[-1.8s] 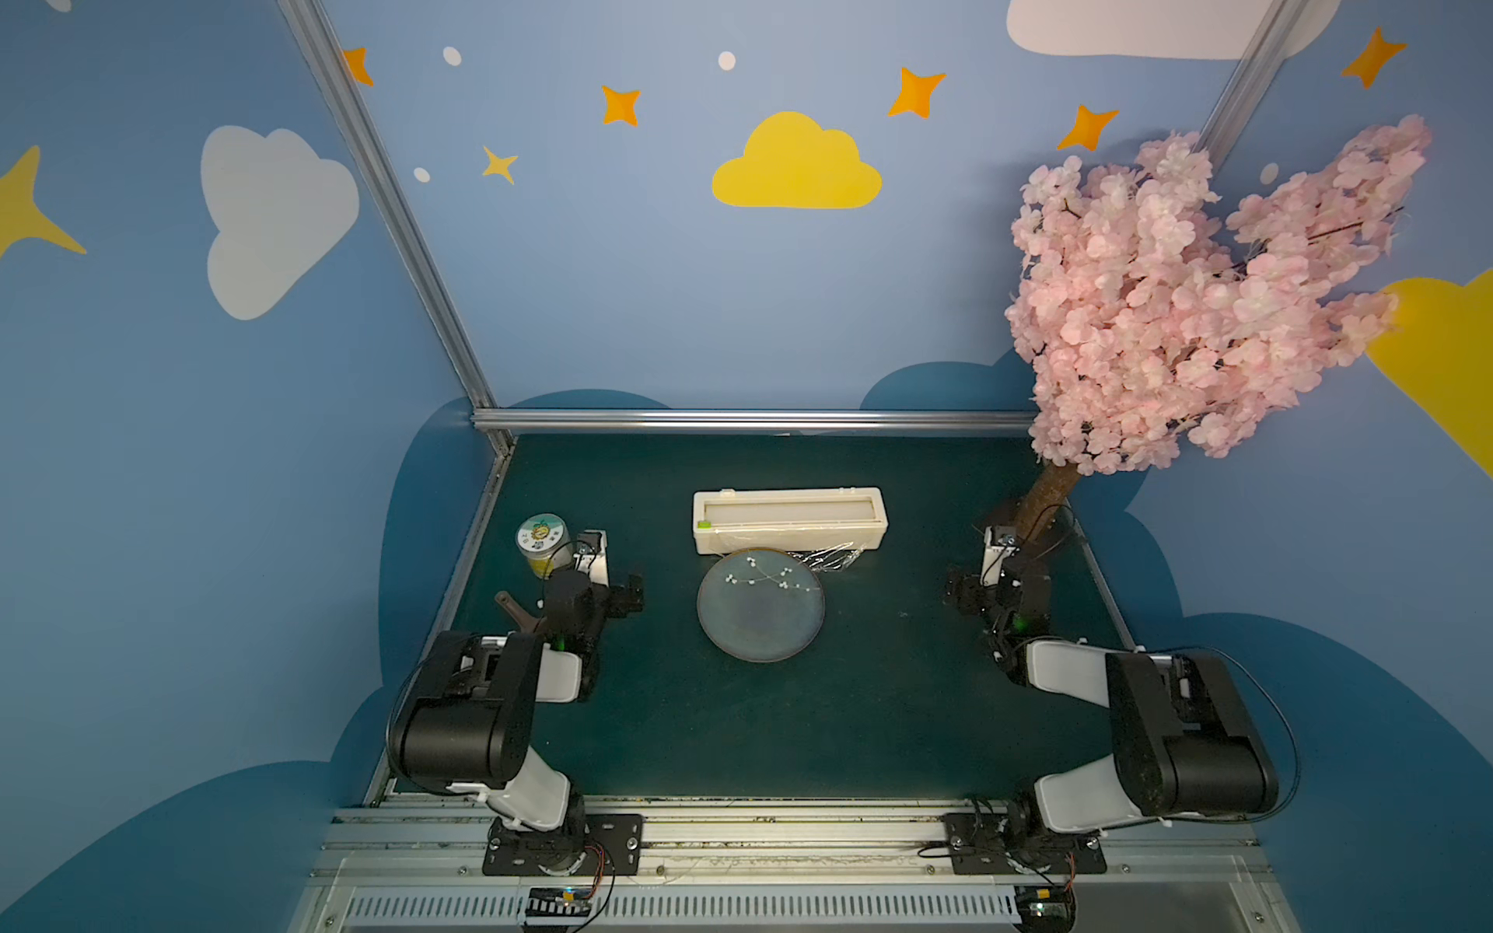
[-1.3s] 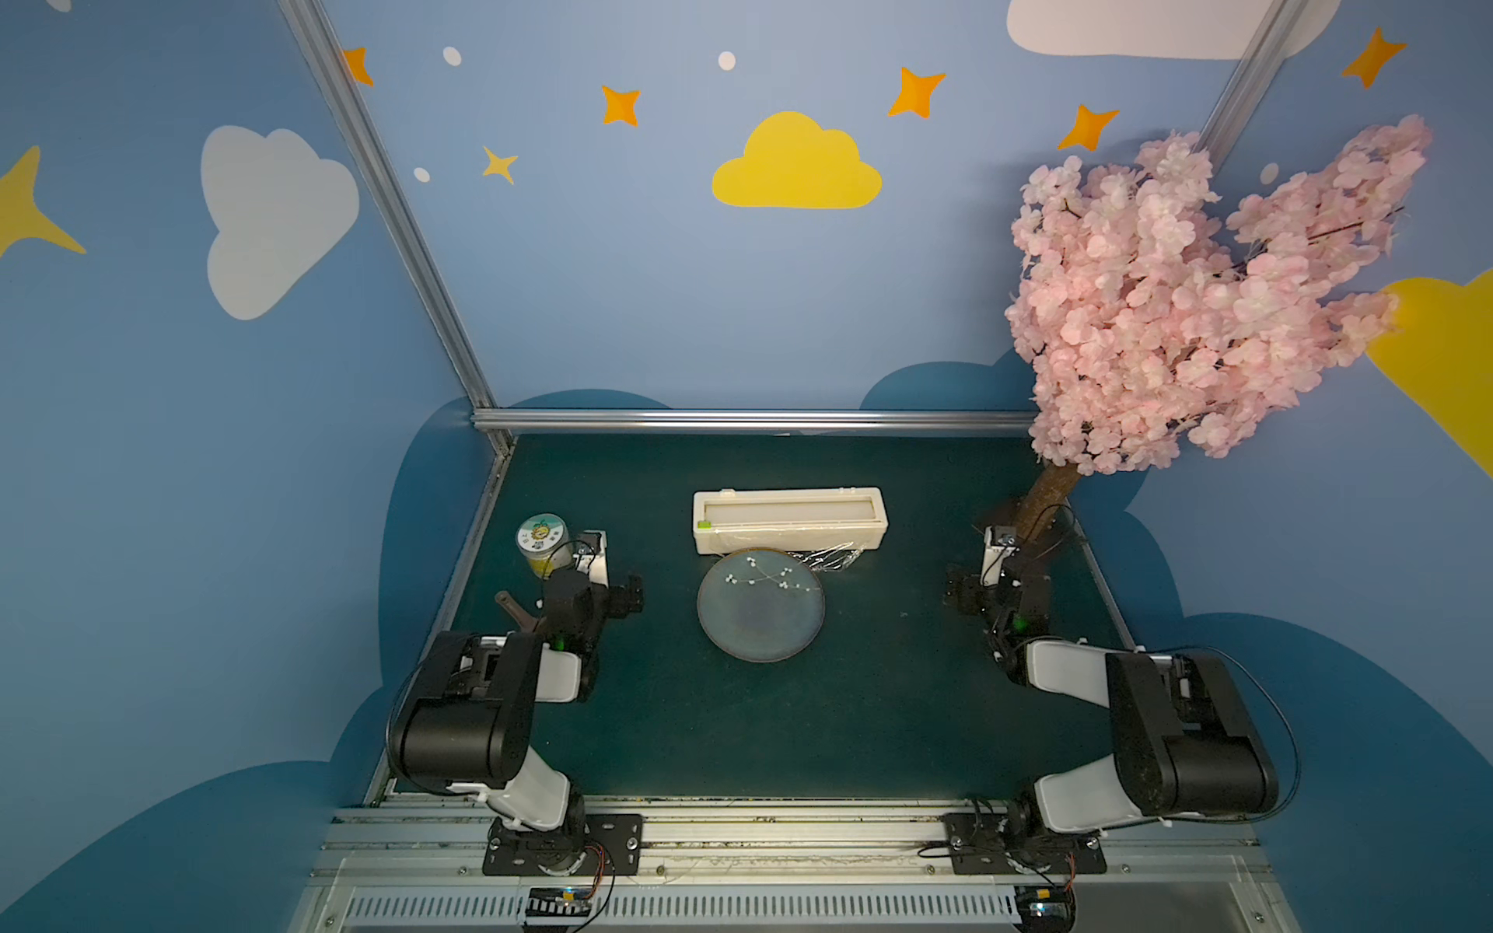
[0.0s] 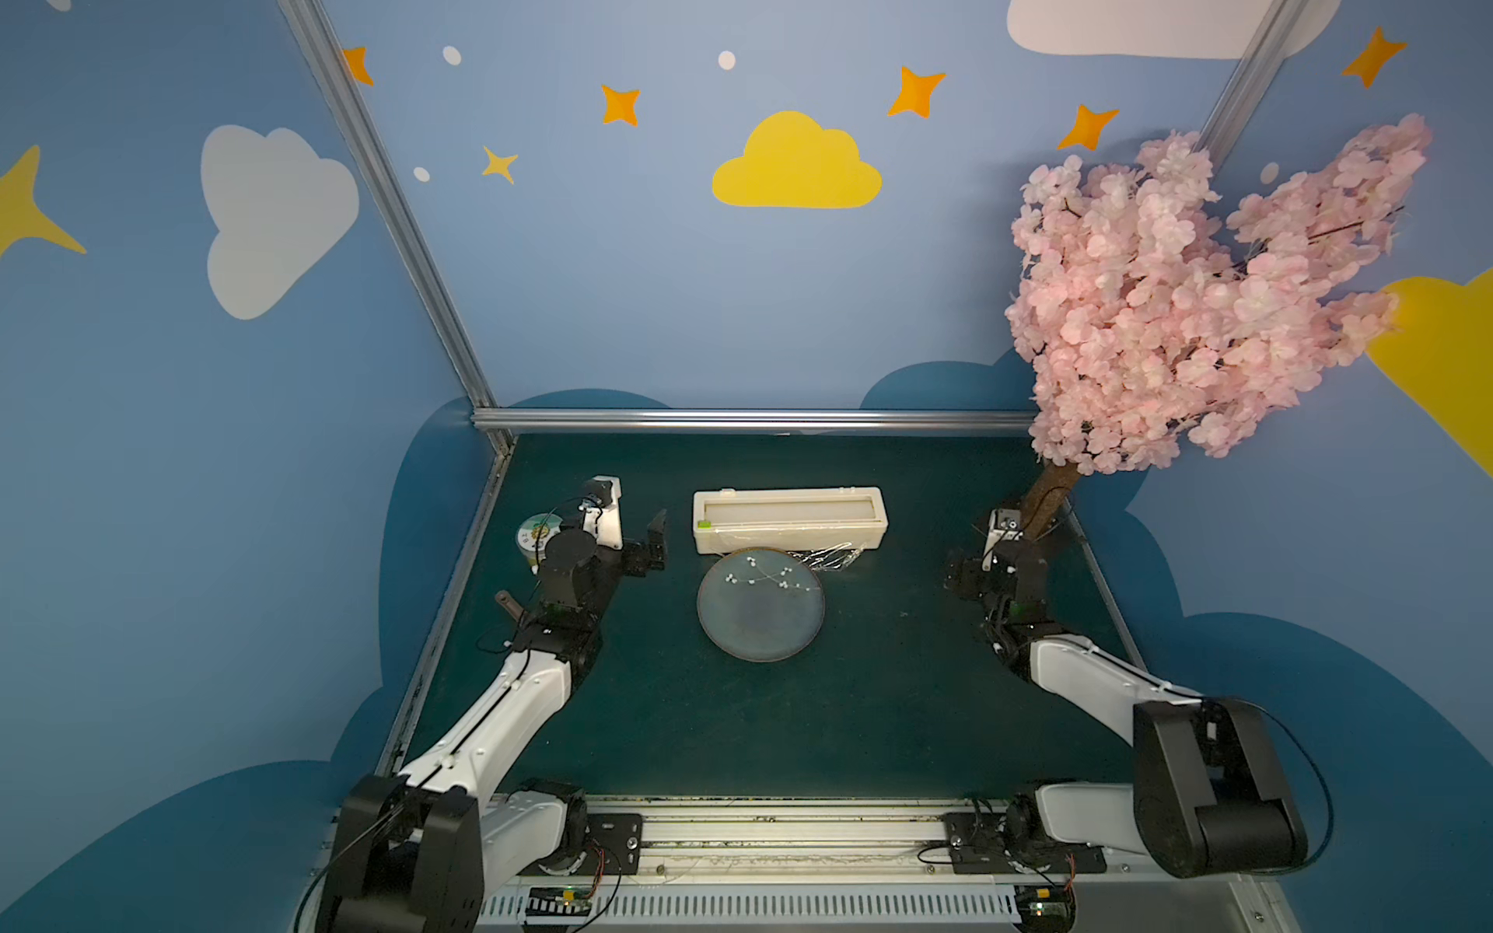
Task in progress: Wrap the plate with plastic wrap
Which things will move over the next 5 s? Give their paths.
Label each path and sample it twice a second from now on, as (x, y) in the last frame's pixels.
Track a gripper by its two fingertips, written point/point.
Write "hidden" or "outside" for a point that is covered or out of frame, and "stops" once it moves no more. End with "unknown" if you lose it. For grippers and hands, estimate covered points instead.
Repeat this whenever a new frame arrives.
robot's left gripper: (601, 508)/(660, 513) (581, 555)/(633, 530) (648, 578)/(692, 555) (683, 549)/(722, 527) (694, 528)/(731, 505) (693, 517)/(729, 492) (698, 546)/(733, 518) (702, 537)/(739, 511) (697, 524)/(733, 504) (702, 545)/(721, 534) (709, 531)/(723, 523)
robot's right gripper: (962, 548)/(1020, 555) (953, 533)/(1007, 551) (937, 539)/(979, 564) (861, 536)/(895, 556) (847, 518)/(879, 536) (841, 513)/(871, 532) (890, 502)/(920, 524) (855, 518)/(881, 535) (848, 509)/(870, 522) (855, 541)/(870, 548) (847, 550)/(860, 557)

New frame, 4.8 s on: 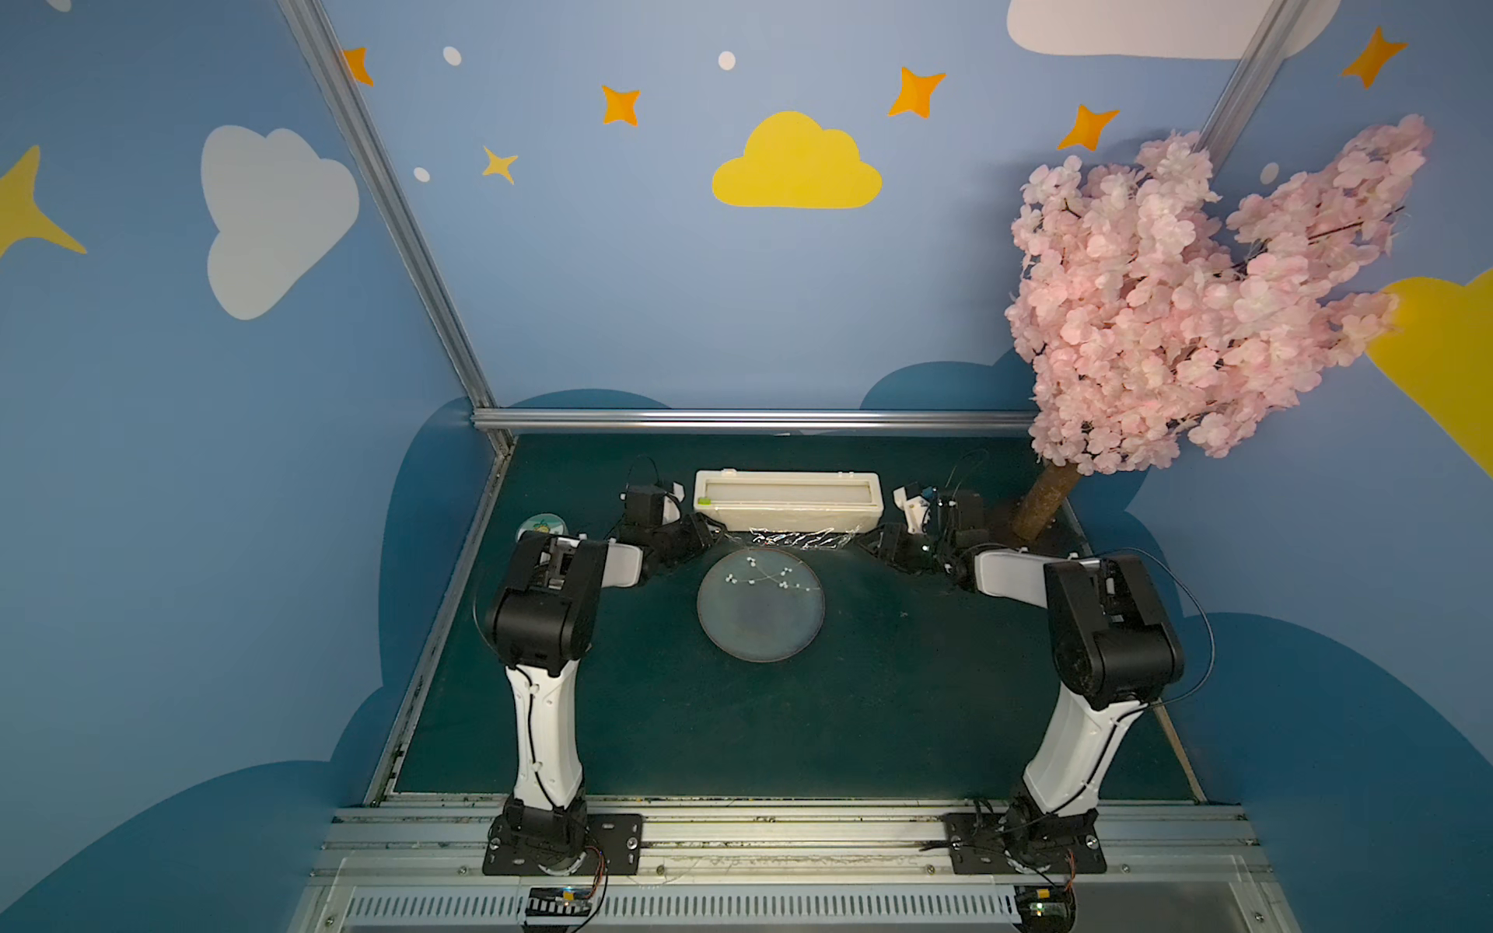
cream plastic wrap dispenser: (788, 501) (788, 499) (783, 499) (778, 501) (764, 513) stops
clear plastic wrap: (788, 539) (786, 536) (774, 529) (764, 516) (755, 498) (752, 498) (754, 502) (757, 505) (760, 508) (761, 497) (762, 483)
green slide cutter: (705, 501) (705, 499) (700, 496) (696, 495) (678, 498) (669, 503) hidden hidden hidden hidden hidden
robot's left gripper: (707, 536)/(723, 526) (716, 528)/(720, 525) (717, 526)/(717, 525) (704, 510)/(704, 510) (671, 488)/(671, 488) (662, 497)/(662, 497) (678, 489)/(679, 488) (696, 509)/(696, 509) (703, 521)/(704, 521) (701, 497)/(701, 496) (689, 465)/(689, 465)
robot's right gripper: (854, 541)/(866, 547) (834, 539)/(848, 545) (821, 535)/(821, 535) (822, 527)/(822, 527) (807, 478)/(807, 478) (801, 485)/(801, 485) (820, 463)/(820, 463) (804, 559)/(804, 559) (815, 516)/(815, 516) (826, 496)/(826, 496) (829, 460)/(829, 460)

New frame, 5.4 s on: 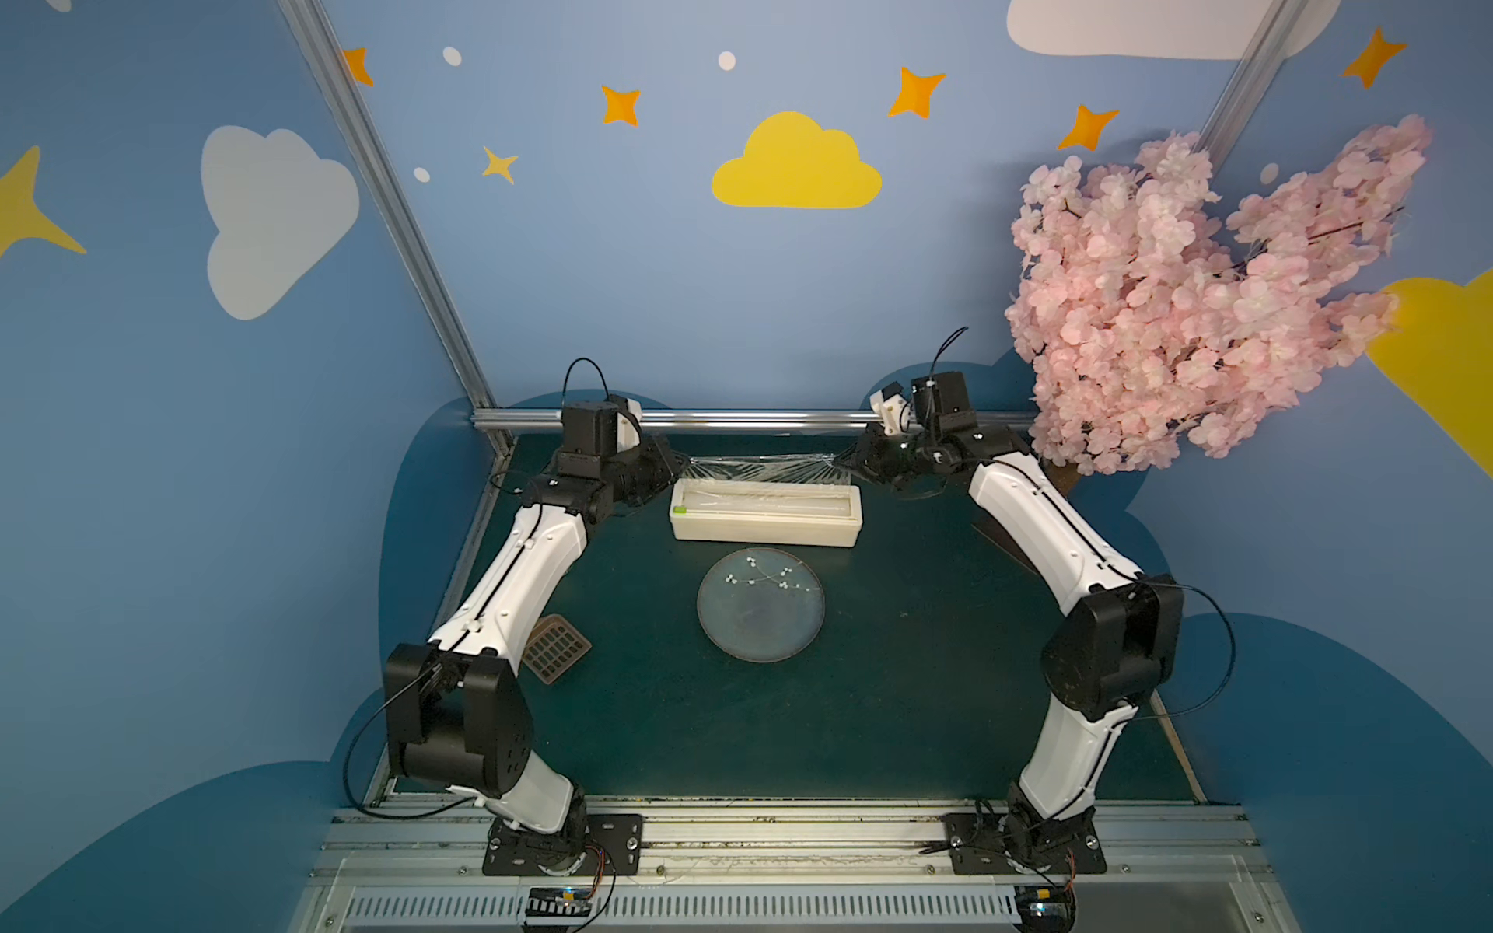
clear plastic wrap: (763, 471) (763, 487) (762, 511) (760, 548) (757, 585) (757, 606) stops
robot's left gripper: (683, 459)/(684, 459) (678, 463)/(679, 463) (684, 536)/(684, 536) (669, 581)/(669, 581) (671, 652)/(671, 652) (673, 665)/(674, 665) (674, 677)/(674, 677) (682, 660)/(683, 660) (698, 633)/(698, 633) (671, 654)/(687, 643) (689, 651)/(712, 633)
robot's right gripper: (837, 460)/(837, 460) (842, 462)/(842, 462) (835, 543)/(835, 543) (831, 584)/(831, 584) (827, 652)/(827, 652) (823, 668)/(823, 668) (827, 675)/(827, 675) (829, 653)/(829, 653) (820, 634)/(820, 634) (831, 643)/(846, 649) (814, 640)/(837, 654)

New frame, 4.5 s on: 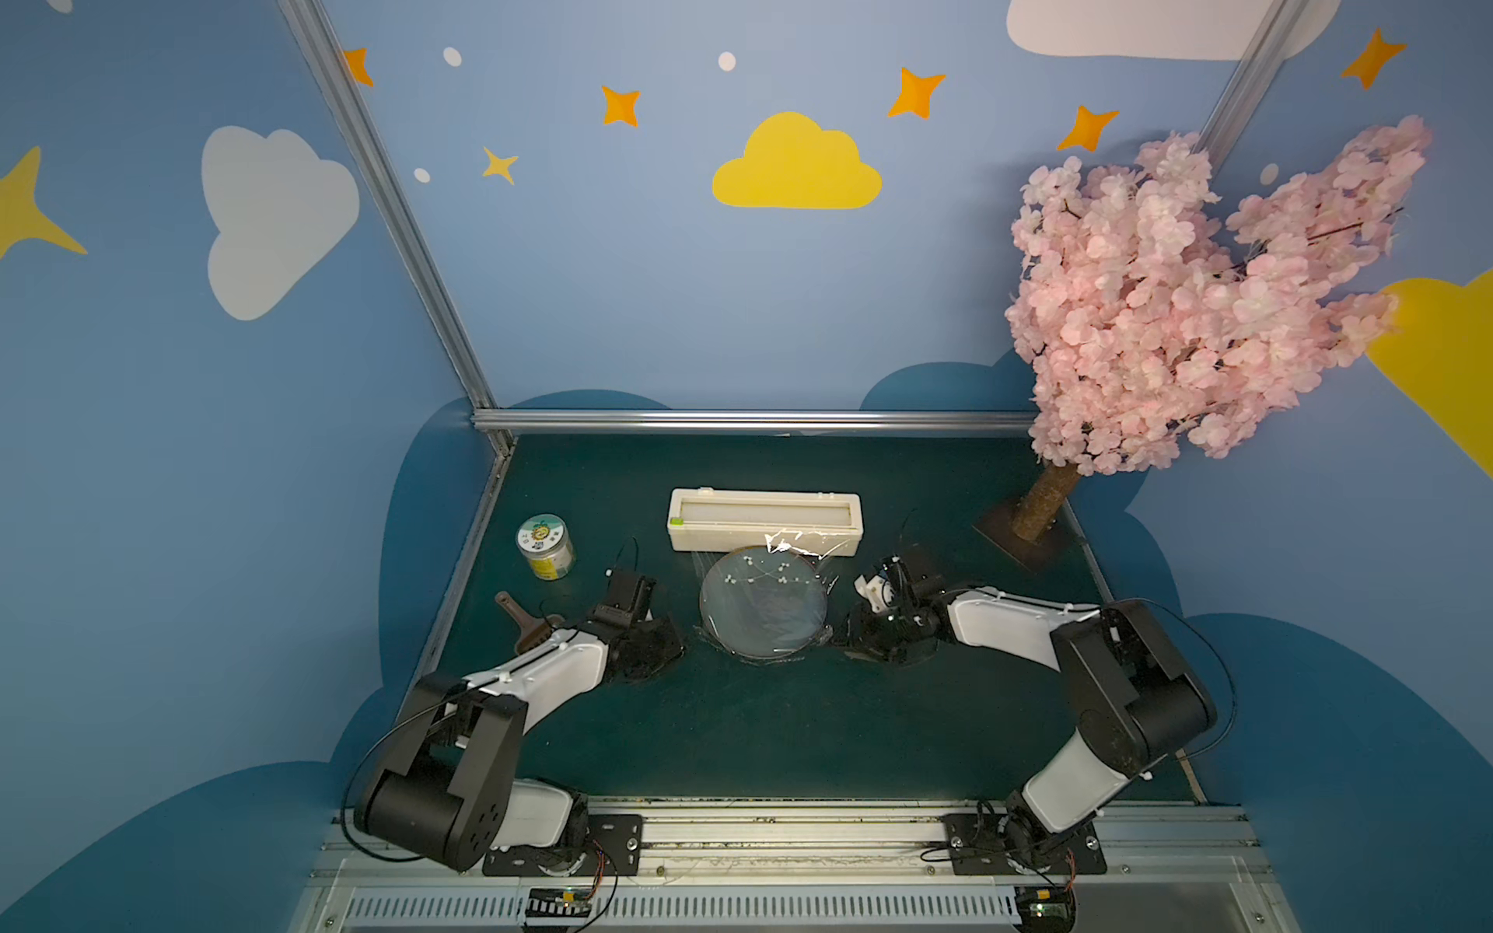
robot's left gripper: (672, 654)/(687, 643) (688, 651)/(712, 633) (713, 644)/(729, 628) (731, 631)/(736, 624) (702, 612)/(723, 595) (706, 606)/(714, 598) (711, 605)/(720, 595) (712, 606)/(722, 600) (717, 608)/(718, 607) (707, 610)/(707, 610) (690, 630)/(708, 622)
robot's right gripper: (831, 643)/(846, 649) (815, 640)/(837, 654) (788, 622)/(799, 635) (792, 625)/(797, 631) (800, 615)/(802, 617) stops

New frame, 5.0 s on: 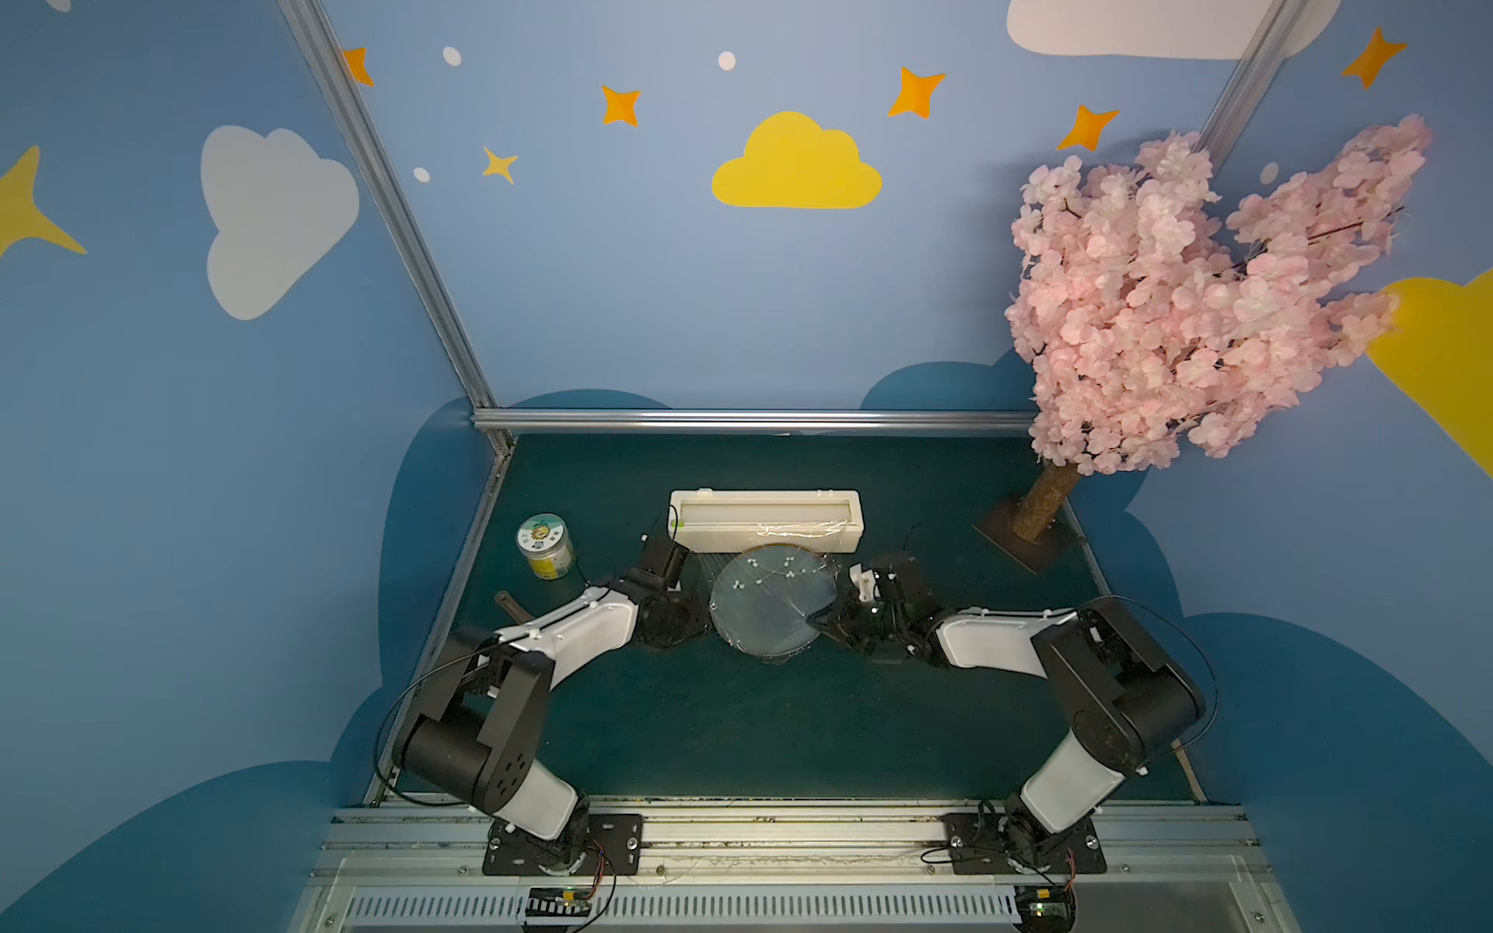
robot's left gripper: (690, 630)/(708, 622) (705, 618)/(718, 609) (714, 615)/(714, 615) (701, 619)/(702, 619) (697, 625)/(706, 620) (705, 622)/(718, 612) (703, 605)/(721, 597) (712, 596)/(729, 594) (714, 598)/(714, 598) (696, 610)/(697, 610) (700, 615)/(705, 614)
robot's right gripper: (810, 619)/(811, 621) (808, 619)/(810, 620) (808, 619)/(810, 620) (808, 619)/(810, 621) (807, 619)/(808, 621) (803, 629)/(819, 646) (832, 625)/(850, 638) stops

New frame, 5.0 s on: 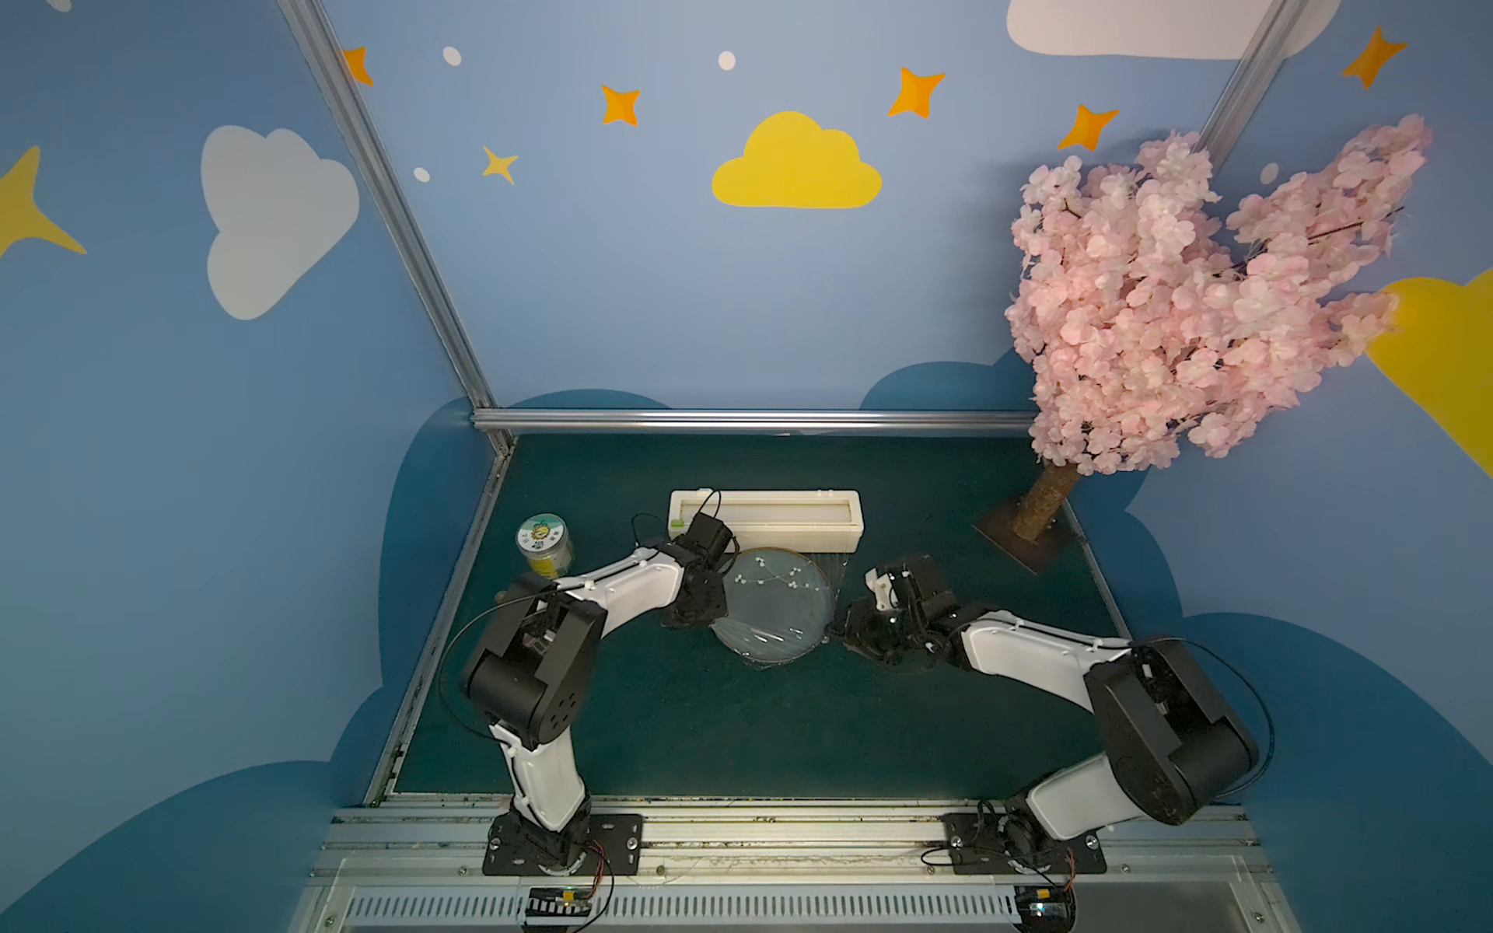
green slide cutter: (676, 522) (676, 522) hidden hidden hidden hidden hidden hidden hidden (800, 525) (800, 525)
robot's left gripper: (700, 615)/(705, 614) (659, 596)/(690, 586) (671, 512)/(699, 503) (671, 516)/(699, 508) (685, 518)/(710, 510) (691, 517)/(717, 510) (705, 515)/(731, 509) (749, 516)/(773, 509) (796, 516)/(818, 509) (730, 494)/(754, 487) (660, 526)/(684, 518)
robot's right gripper: (827, 628)/(843, 639) (832, 565)/(862, 576) (834, 529)/(868, 541) (826, 525)/(857, 536) (815, 526)/(843, 538) (839, 521)/(872, 530) (823, 513)/(853, 524) (823, 513)/(851, 526) (822, 513)/(850, 527) (822, 520)/(856, 527) (790, 506)/(829, 502)

